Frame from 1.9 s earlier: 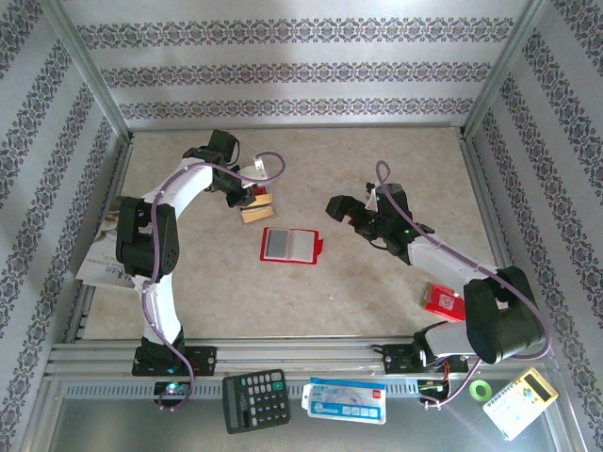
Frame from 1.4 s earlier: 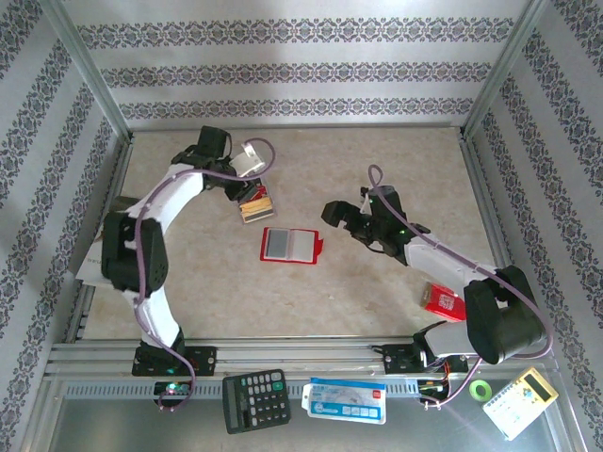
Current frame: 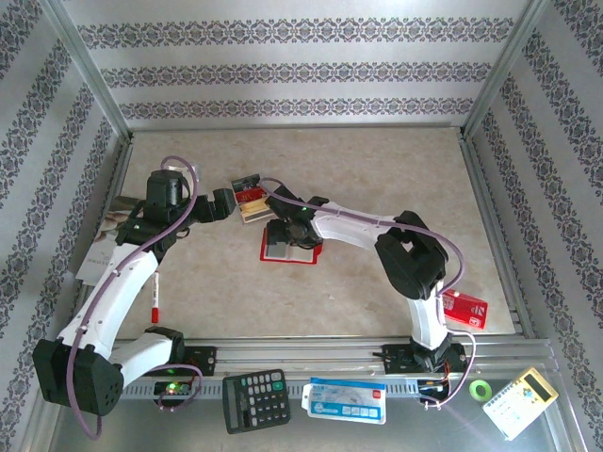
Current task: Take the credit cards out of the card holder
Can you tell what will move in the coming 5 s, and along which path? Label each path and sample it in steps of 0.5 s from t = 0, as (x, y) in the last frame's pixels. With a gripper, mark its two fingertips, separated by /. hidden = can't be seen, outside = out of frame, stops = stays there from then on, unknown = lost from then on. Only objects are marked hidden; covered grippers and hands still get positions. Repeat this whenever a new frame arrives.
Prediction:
robot's left gripper: (197, 200)/(230, 196) (200, 202)/(232, 198) (207, 205)/(238, 201) (240, 217)/(254, 212) (268, 242)/(272, 241) (272, 245)/(275, 244) (273, 235)/(277, 234) (293, 248)/(297, 247) (301, 249)/(304, 249) (271, 221)/(283, 220) (260, 235)/(267, 233)
robot's right gripper: (275, 238)/(301, 239) (273, 244)/(298, 243) (280, 244)/(297, 243) (286, 243)/(297, 243) (288, 243)/(297, 243) (302, 244)/(313, 244) (312, 224)/(325, 226) (313, 222)/(325, 225) (317, 223)/(328, 227) (310, 224)/(320, 228) (286, 236)/(298, 241)

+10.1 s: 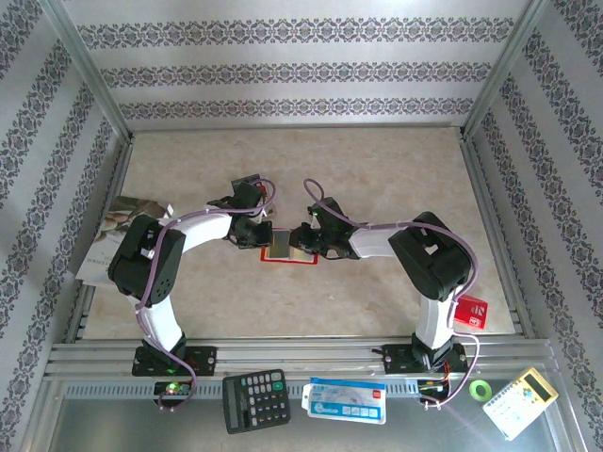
black credit card: (280, 244) (280, 244) (280, 244) (282, 244) (285, 244) (286, 243) (287, 243) (287, 243) (287, 243) (295, 243) (306, 231)
robot's left gripper: (269, 244)/(270, 244) (269, 245)/(270, 245) (269, 245)/(270, 245) (266, 244)/(272, 243) (271, 239)/(273, 239) (275, 242)/(275, 242) (275, 242)/(275, 242) (274, 242)/(275, 242) (274, 242)/(275, 242) (275, 242)/(275, 242) (274, 226)/(284, 224)
robot's right gripper: (290, 242)/(293, 244) (289, 243)/(290, 243) (287, 243)/(289, 244) (291, 244)/(292, 244) (295, 242)/(296, 242) (295, 242)/(296, 242) (297, 242)/(297, 243) (298, 242)/(300, 244) (295, 242)/(298, 244) (306, 242)/(306, 242) (316, 231)/(316, 231)

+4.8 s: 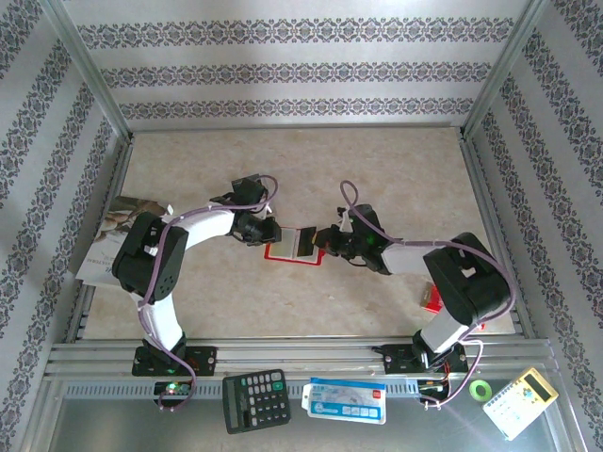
black credit card: (306, 242) (305, 215) (296, 187) (292, 179) (283, 177) (272, 174) (261, 171) (251, 169) (250, 174) (249, 180) (249, 181)
robot's left gripper: (274, 241)/(279, 240) (271, 205)/(290, 199) (279, 191)/(287, 182) (284, 187)/(286, 184) (281, 185)/(281, 185) (249, 166)/(249, 166) (233, 164)/(233, 164) (243, 171)/(243, 171) (242, 180)/(242, 180) (240, 180)/(240, 180) (238, 176)/(241, 183)
robot's right gripper: (314, 240)/(314, 240) (314, 215)/(314, 215) (304, 186)/(305, 186) (302, 181)/(302, 181) (303, 181)/(305, 186) (321, 193)/(331, 207) (327, 205)/(343, 221) (326, 208)/(343, 224) (322, 206)/(339, 222) stops

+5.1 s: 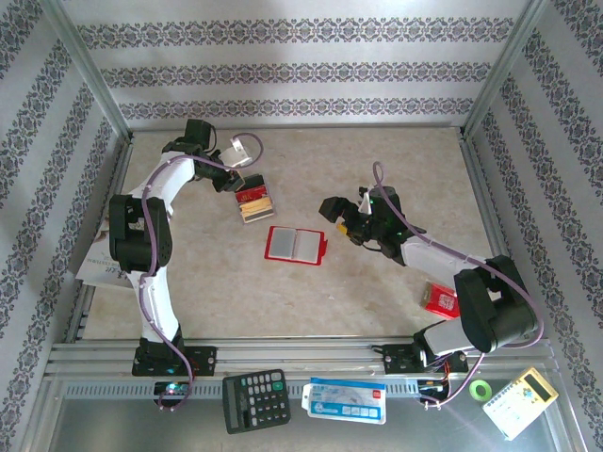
robot's left gripper: (238, 175)/(242, 182) (214, 160)/(235, 166) (199, 204)/(223, 194) (190, 203)/(211, 188) (196, 203)/(216, 188) (213, 215)/(229, 202) (258, 238)/(267, 234) (274, 249)/(280, 246) (279, 245)/(284, 242) (287, 241)/(290, 239) (295, 245)/(301, 242)
robot's right gripper: (320, 209)/(337, 226) (296, 216)/(320, 225) (283, 234)/(311, 234) (285, 244)/(312, 241) (290, 244)/(313, 242) (295, 242)/(312, 242) (297, 242)/(310, 242) (297, 242)/(309, 243) (298, 241)/(309, 243) (301, 241)/(313, 243) (309, 225)/(322, 229)

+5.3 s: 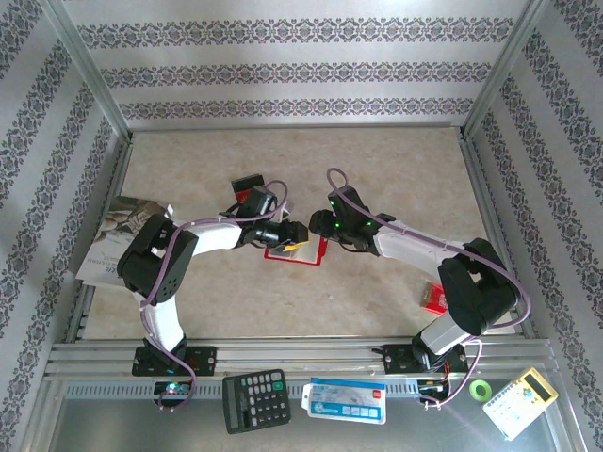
robot's left gripper: (301, 244)/(310, 240) (297, 244)/(307, 240) (242, 231)/(256, 223) (234, 236)/(252, 225) (240, 236)/(254, 227) (264, 247)/(271, 244) (273, 245)/(279, 241) (274, 249)/(278, 246) (278, 249)/(281, 247) (283, 244)/(286, 242) (300, 249)/(307, 245)
robot's right gripper: (314, 224)/(327, 228) (313, 225)/(326, 229) (283, 236)/(302, 237) (280, 244)/(299, 243) (289, 243)/(299, 243) (290, 243)/(298, 243) (290, 243)/(297, 243) (290, 243)/(297, 243) (290, 243)/(298, 243) (288, 233)/(298, 235) (310, 220)/(324, 225)

